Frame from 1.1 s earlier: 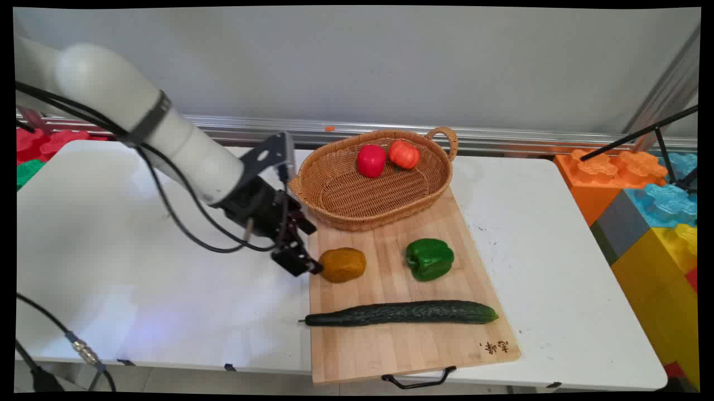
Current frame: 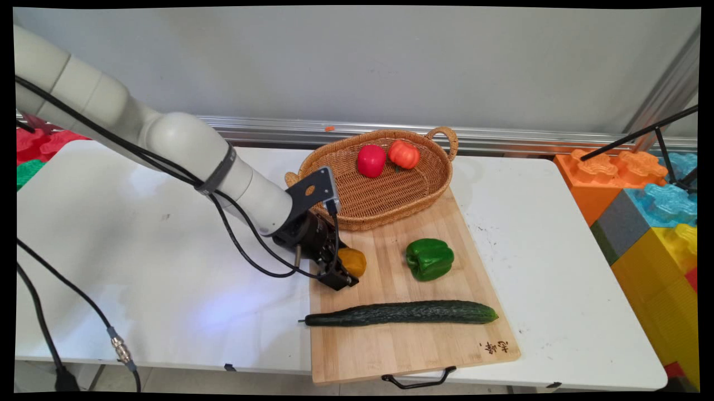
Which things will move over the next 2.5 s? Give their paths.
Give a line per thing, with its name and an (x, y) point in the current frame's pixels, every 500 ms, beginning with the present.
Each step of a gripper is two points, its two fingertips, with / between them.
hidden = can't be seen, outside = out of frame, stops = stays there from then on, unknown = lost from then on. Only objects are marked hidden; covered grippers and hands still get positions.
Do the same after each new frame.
yellow-brown potato: (341, 264) (348, 256) (376, 208) (384, 198) (392, 188) (399, 178)
robot gripper: (355, 283)/(345, 247) (359, 271)/(350, 243) (387, 225)/(377, 198) (399, 208)/(388, 183) (410, 192)/(400, 168) (421, 176)/(411, 154)

